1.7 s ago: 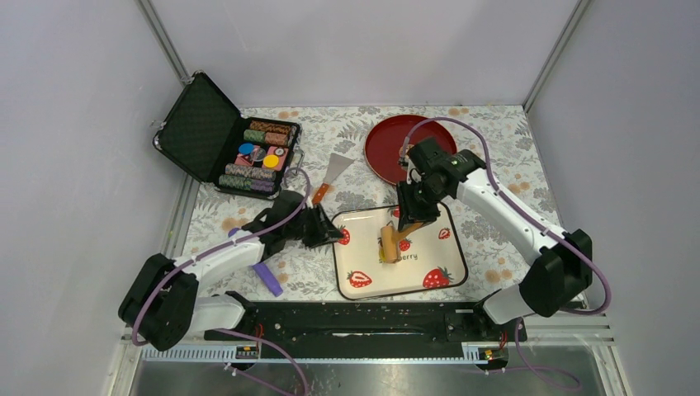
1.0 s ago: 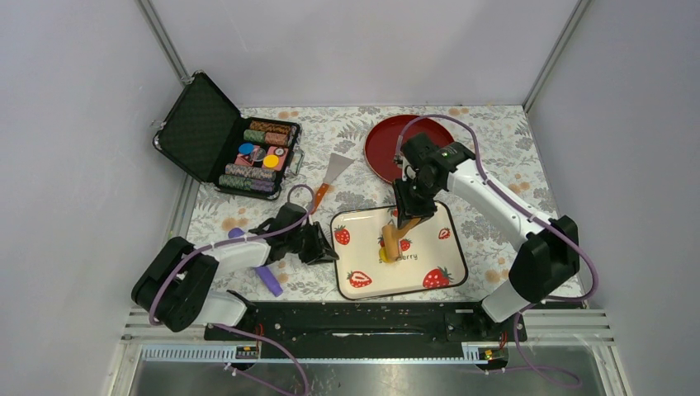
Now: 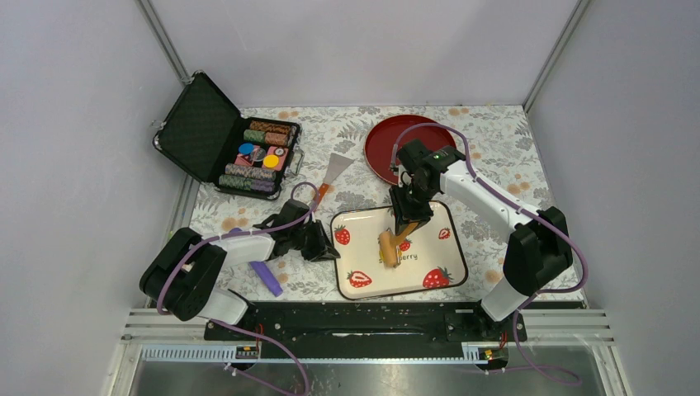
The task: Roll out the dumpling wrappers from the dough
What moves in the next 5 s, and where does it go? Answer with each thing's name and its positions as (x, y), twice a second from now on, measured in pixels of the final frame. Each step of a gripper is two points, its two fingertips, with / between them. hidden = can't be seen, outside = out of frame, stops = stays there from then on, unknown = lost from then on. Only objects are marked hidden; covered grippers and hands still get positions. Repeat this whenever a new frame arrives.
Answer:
wooden dough roller: (394, 242) (394, 242) (394, 243) (393, 244) (391, 245) (388, 247) (385, 250) (383, 252) (394, 244) stops
robot's left gripper: (337, 256)/(339, 255) (337, 256)/(339, 255) (337, 256)/(339, 255) (337, 256)/(339, 255) (337, 256)/(339, 255) (337, 256)/(339, 255) (337, 256)/(339, 255) (338, 255)/(340, 254) (331, 251)/(344, 246) (365, 240)/(374, 239) (378, 254)/(384, 252)
robot's right gripper: (398, 233)/(407, 232) (400, 235)/(409, 234) (399, 238)/(408, 236) (397, 241)/(406, 238) (394, 242)/(403, 240) (390, 244)/(399, 242) (375, 252)/(383, 252) (389, 244)/(397, 244) (401, 236)/(410, 237) stops

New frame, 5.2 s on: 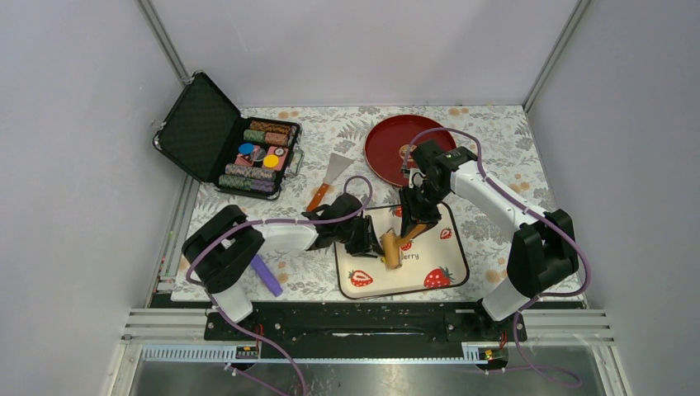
wooden dough roller: (397, 244) (400, 241) (402, 239) (405, 236) (405, 239) (406, 242) (399, 241) (392, 240) (391, 240) (392, 234) (396, 227)
yellow dough: (387, 255) (388, 255) (389, 255) (389, 255) (390, 255) (390, 255) (386, 252) (382, 249) (381, 247) (383, 243) (386, 239)
strawberry-print tray: (400, 251) (400, 251) (400, 251) (400, 251) (401, 250) (401, 249) (397, 247) (392, 245) (391, 244) (387, 241) (384, 237)
robot's left gripper: (379, 255)/(383, 254) (377, 256)/(381, 255) (371, 253)/(378, 252) (333, 246)/(345, 242) (333, 256)/(341, 253) (338, 253)/(340, 252) (337, 249)/(339, 248) (327, 245)/(329, 244) (327, 245)/(329, 244) (322, 243)/(323, 242) (321, 242)/(323, 241)
robot's right gripper: (402, 235)/(411, 236) (402, 234)/(411, 235) (402, 226)/(411, 227) (411, 228)/(420, 228) (412, 234)/(421, 234) (411, 236)/(421, 236) (404, 237)/(413, 237) (399, 234)/(408, 234) (399, 234)/(408, 234) (397, 222)/(406, 223) (399, 220)/(409, 221)

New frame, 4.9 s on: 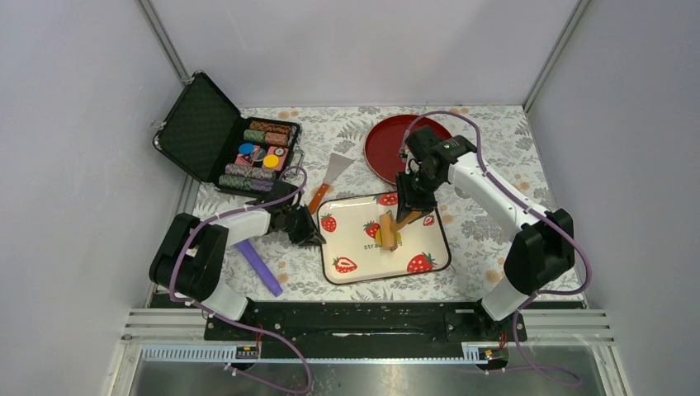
wooden dough roller: (395, 228) (400, 225) (402, 229) (403, 233) (411, 235) (418, 229) (411, 219) (399, 228) stops
robot's right gripper: (398, 220)/(408, 221) (403, 219)/(413, 218) (406, 220)/(416, 220) (406, 226)/(415, 226) (419, 229)/(429, 229) (424, 226)/(434, 226) (410, 214)/(420, 214) (401, 222)/(410, 222) (399, 224)/(409, 224) (404, 225)/(413, 225) (405, 226)/(415, 226)

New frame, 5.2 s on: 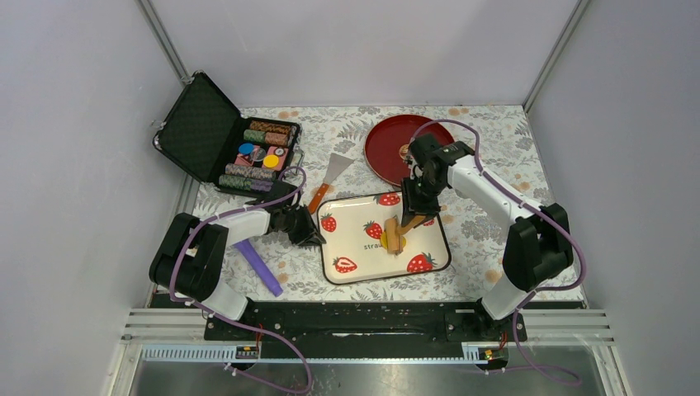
wooden dough roller: (399, 231) (400, 231) (404, 231) (407, 231) (419, 234) (433, 239) (432, 238) (419, 232) (407, 226) (401, 226) (400, 231)
yellow dough: (393, 241) (394, 240) (395, 239) (396, 238) (408, 239) (422, 242) (419, 243) (409, 244) (398, 245) (392, 245) (392, 246)
robot's right gripper: (406, 226)/(415, 227) (408, 227)/(417, 227) (411, 227)/(420, 228) (415, 227)/(424, 228) (419, 228)/(429, 229) (437, 233)/(448, 233) (418, 217)/(428, 215) (401, 219)/(411, 217) (399, 218)/(408, 214) (398, 223)/(406, 218) (399, 234)/(406, 228)

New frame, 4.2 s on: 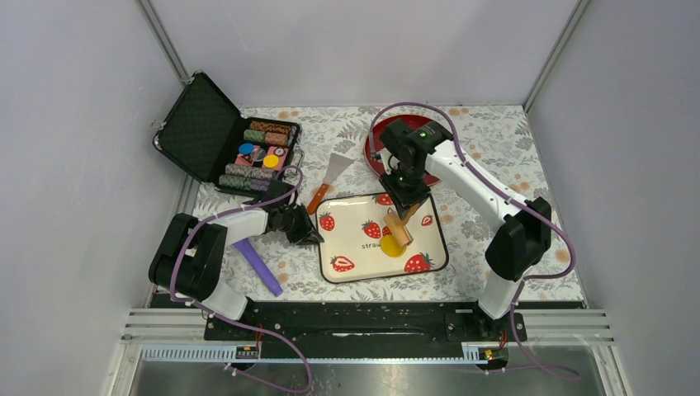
wooden dough roller: (401, 223) (400, 228) (399, 234) (398, 237) (397, 238) (395, 238) (392, 240) (387, 243) (358, 257) (371, 243) (388, 228)
yellow dough: (393, 245) (392, 245) (392, 246) (392, 246) (392, 247) (393, 248) (393, 248) (392, 249) (386, 259) (388, 254) (389, 248)
robot's right gripper: (401, 218)/(410, 213) (397, 232)/(404, 225) (399, 235)/(406, 229) (399, 237)/(406, 230) (398, 237)/(405, 231) (395, 238)/(402, 232) (393, 238)/(401, 233) (390, 239)/(397, 234) (364, 249)/(371, 247) (364, 229)/(372, 226) (389, 223)/(398, 221)

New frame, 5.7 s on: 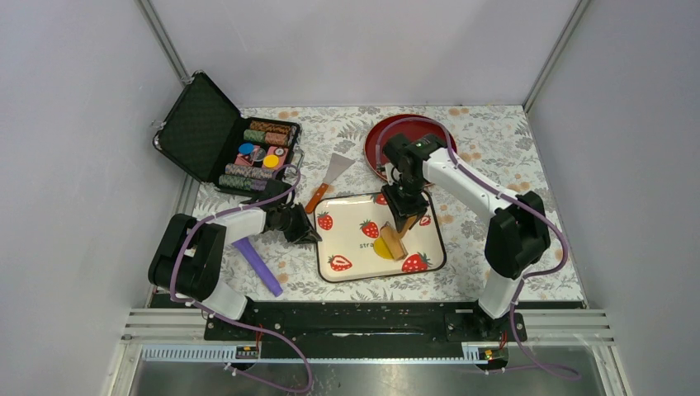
wooden dough roller: (398, 236) (396, 238) (396, 238) (398, 238) (399, 237) (402, 237) (406, 228) (409, 218) (412, 207) (400, 223) (392, 235)
robot's right gripper: (400, 230)/(409, 227) (399, 234)/(407, 231) (400, 234)/(409, 231) (404, 234)/(413, 232) (408, 233)/(417, 232) (413, 234)/(424, 233) (420, 232)/(432, 233) (441, 228)/(454, 227) (415, 202)/(425, 199) (393, 226)/(402, 223) (393, 229)/(402, 226)

